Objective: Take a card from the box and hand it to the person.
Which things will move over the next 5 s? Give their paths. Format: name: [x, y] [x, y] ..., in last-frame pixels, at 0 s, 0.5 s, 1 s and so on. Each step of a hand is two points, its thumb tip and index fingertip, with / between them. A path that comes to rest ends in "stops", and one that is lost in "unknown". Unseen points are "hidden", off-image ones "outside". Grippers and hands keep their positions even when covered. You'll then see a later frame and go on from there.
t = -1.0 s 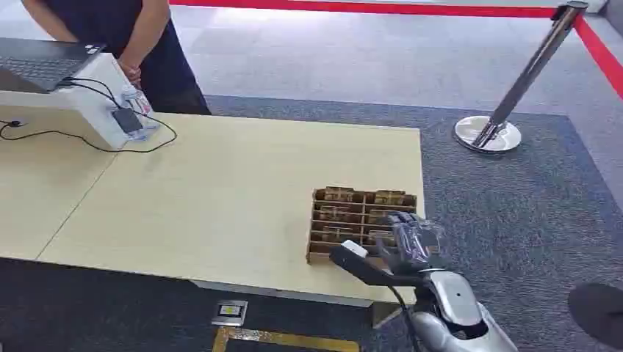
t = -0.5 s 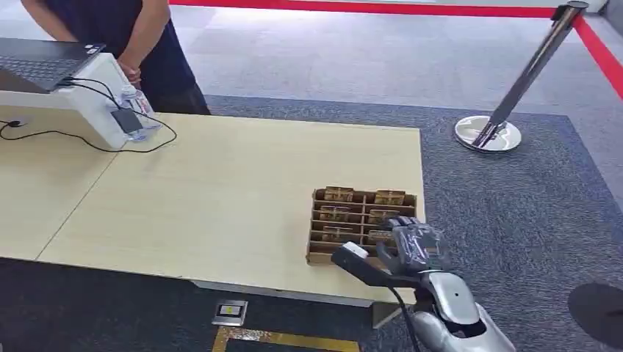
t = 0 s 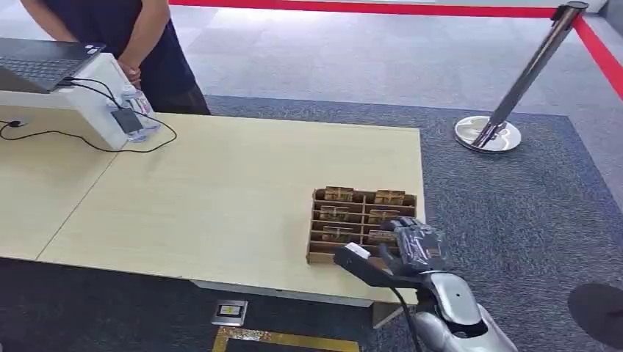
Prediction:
brown and gold card: [384, 238] [384, 238] [373, 206] [363, 175] [353, 143] [308, 131] [276, 125] [266, 125] hidden hidden hidden
robot hand: [382, 245]/[382, 227] [386, 242]/[381, 232] [373, 210]/[368, 201] [360, 178]/[355, 170] [347, 146]/[342, 139] [308, 133]/[303, 126] [283, 130]/[277, 115] [277, 141]/[270, 109] [333, 176]/[345, 142] [430, 229]/[476, 200] [507, 271]/[581, 247]
human hand on the right: [118, 71]/[122, 86] [119, 71]/[122, 86] [119, 71]/[122, 86] [119, 71]/[122, 86] [119, 71]/[123, 86] [195, 97]/[229, 97] [241, 116]/[289, 111] [243, 125]/[279, 128] [226, 119]/[251, 124] [196, 103]/[212, 107] [172, 89]/[181, 92]
human hand on the left: [137, 72]/[136, 85] [139, 72]/[137, 85] [139, 72]/[138, 85] [139, 73]/[138, 86] [139, 73]/[138, 87] [112, 67]/[110, 81] [99, 63]/[96, 78] [104, 62]/[101, 77] outside outside outside

